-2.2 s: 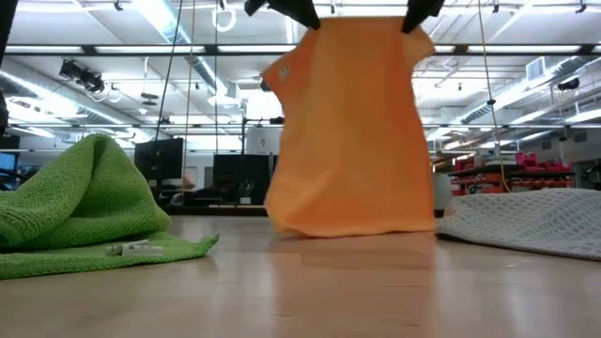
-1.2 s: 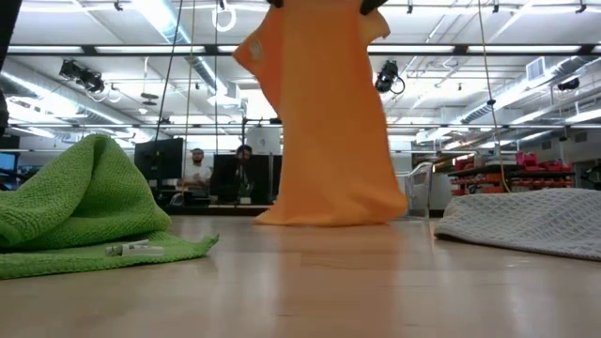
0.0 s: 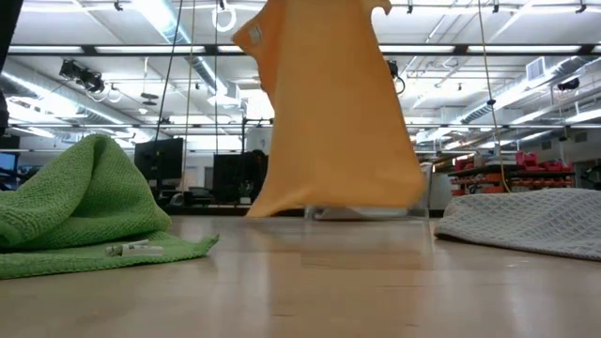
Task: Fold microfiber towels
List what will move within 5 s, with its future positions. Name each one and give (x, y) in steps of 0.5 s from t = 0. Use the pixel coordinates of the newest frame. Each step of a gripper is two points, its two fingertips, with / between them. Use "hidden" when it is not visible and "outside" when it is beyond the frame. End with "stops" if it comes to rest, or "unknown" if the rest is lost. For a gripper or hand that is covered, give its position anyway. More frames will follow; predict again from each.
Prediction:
orange microfiber towel: (331, 107) (321, 112) (336, 124) (344, 138) (338, 159) (328, 180) (325, 189) (338, 194) (399, 198) (460, 202) (460, 202)
robot's left gripper: (267, 1)/(268, 1) (264, 29)/(264, 28) (263, 31)/(263, 31) (232, 43)/(232, 42) (221, 69)/(221, 68) (252, 128)/(253, 128) (263, 141)/(263, 141) (253, 173)/(254, 173) (206, 163)/(209, 164) (248, 137)/(248, 137) (283, 114)/(285, 113)
robot's right gripper: outside (372, 16)/(372, 16) (400, 19)/(400, 19) (446, 55)/(446, 55) (454, 102)/(454, 102) (401, 151)/(401, 151) (384, 160)/(384, 160) (442, 187)/(443, 187) (493, 198)/(497, 197) (429, 146)/(430, 150) (414, 98)/(414, 99)

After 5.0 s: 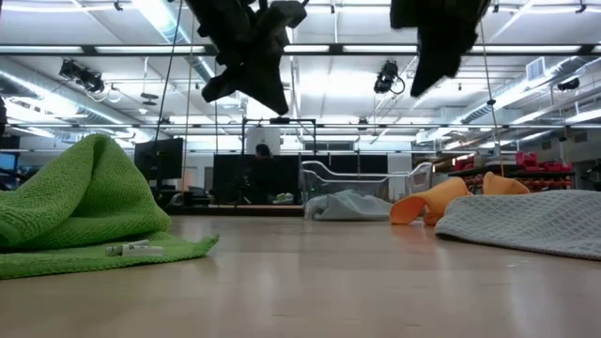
robot's left gripper: (283, 114)/(285, 113) (328, 140)/(333, 135) (377, 134)/(382, 127) (404, 162)/(411, 152) (405, 181)/(410, 174) (396, 187)/(401, 181) (402, 185)/(406, 178) (422, 158)/(425, 154) (428, 160)/(432, 156) (398, 184)/(403, 178) (405, 199)/(416, 182)
robot's right gripper: (414, 98)/(414, 99) (388, 15)/(389, 23) outside outside outside outside outside outside outside outside outside

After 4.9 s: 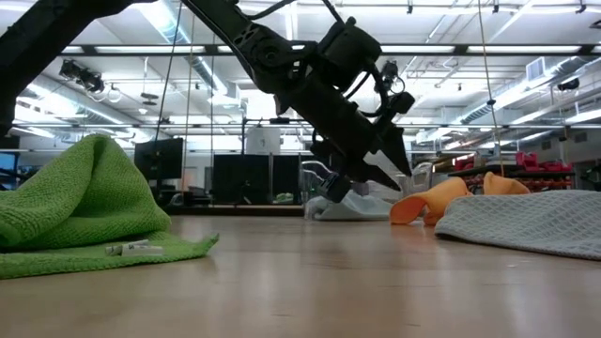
orange microfiber towel: (460, 202) (460, 202) (458, 202) (456, 202) (456, 201) (452, 192) (444, 169) (442, 146) (441, 132) (410, 143) (406, 145)
robot's left gripper: (400, 190)/(410, 176) (426, 195)/(436, 176) (418, 207)/(430, 191) (404, 208)/(415, 193) (402, 201)/(411, 188) (413, 173)/(413, 172) (422, 84)/(423, 83) (411, 19)/(411, 18) outside (415, 16)/(415, 16) (413, 14)/(413, 14)
robot's right gripper: outside outside outside outside outside outside outside outside (436, 31)/(443, 39) (416, 25)/(425, 35) (396, 50)/(400, 53)

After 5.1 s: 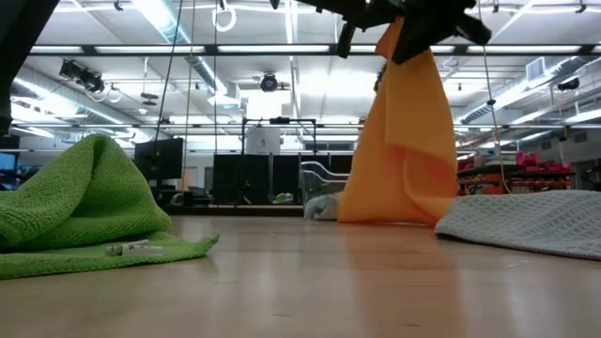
orange microfiber towel: (405, 146) (411, 144) (404, 147) (402, 145) (402, 135) (408, 121) (394, 93) (384, 74) (372, 64) (364, 66) (360, 65)
robot's left gripper: (414, 12)/(414, 12) (414, 12)/(415, 12) (418, 7)/(418, 7) (417, 8)/(417, 8) outside outside outside outside outside outside outside
robot's right gripper: (394, 64)/(396, 65) (442, 82)/(442, 82) (423, 86)/(424, 86) (417, 59)/(418, 59) (411, 26)/(412, 27) (460, 30)/(462, 33) (468, 52)/(476, 58) (443, 109)/(453, 116) (433, 87)/(441, 96) (402, 82)/(409, 89) (396, 83)/(403, 89)

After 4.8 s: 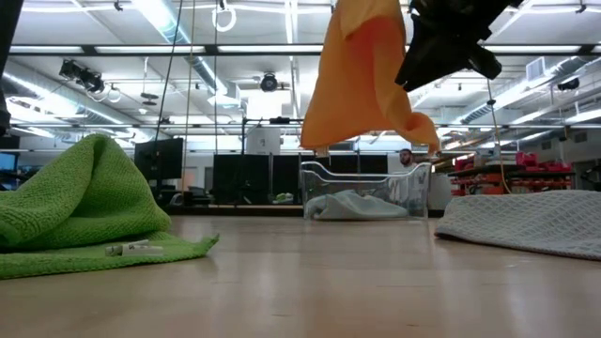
orange microfiber towel: (362, 67) (359, 65) (358, 66) (365, 88) (402, 103) (429, 116) (428, 121) (425, 126) (417, 144) (405, 149) (391, 149)
robot's left gripper: outside outside outside outside (346, 13)/(346, 13) (360, 83)/(360, 82) (366, 87)/(367, 85) (347, 89)/(349, 85) (334, 73)/(337, 68) (347, 36)/(349, 27) (351, 41)/(355, 28)
robot's right gripper: (397, 84)/(405, 90) (386, 79)/(394, 85) (384, 80)/(385, 81) (403, 61)/(403, 62) (443, 18)/(443, 18) (452, 3)/(452, 3) (454, 6)/(454, 6) (429, 9)/(429, 9) (418, 17)/(418, 17) (400, 31)/(400, 31) (383, 32)/(383, 32)

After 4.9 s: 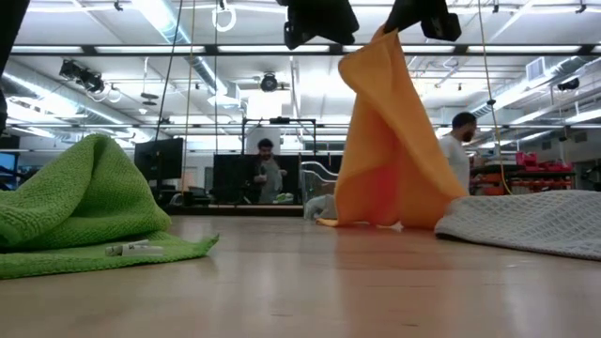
orange microfiber towel: (393, 149) (386, 147) (381, 146) (380, 146) (378, 144) (376, 144) (376, 144) (364, 139) (354, 128) (316, 129) (266, 132)
robot's left gripper: (349, 42)/(353, 30) (354, 51)/(359, 36) (345, 60)/(351, 47) (335, 53)/(341, 39) (333, 60)/(339, 46) (336, 73)/(343, 61) (342, 73)/(345, 68) (323, 63)/(323, 63) (299, 22)/(299, 21) outside outside
robot's right gripper: (387, 34)/(387, 34) (380, 31)/(380, 31) (378, 30)/(378, 30) (378, 29)/(378, 30) (375, 27)/(375, 27) (373, 25)/(373, 25) (373, 25)/(373, 25) (379, 30)/(379, 30) (392, 12)/(392, 14) (402, 22)/(395, 35) outside/(321, 8)

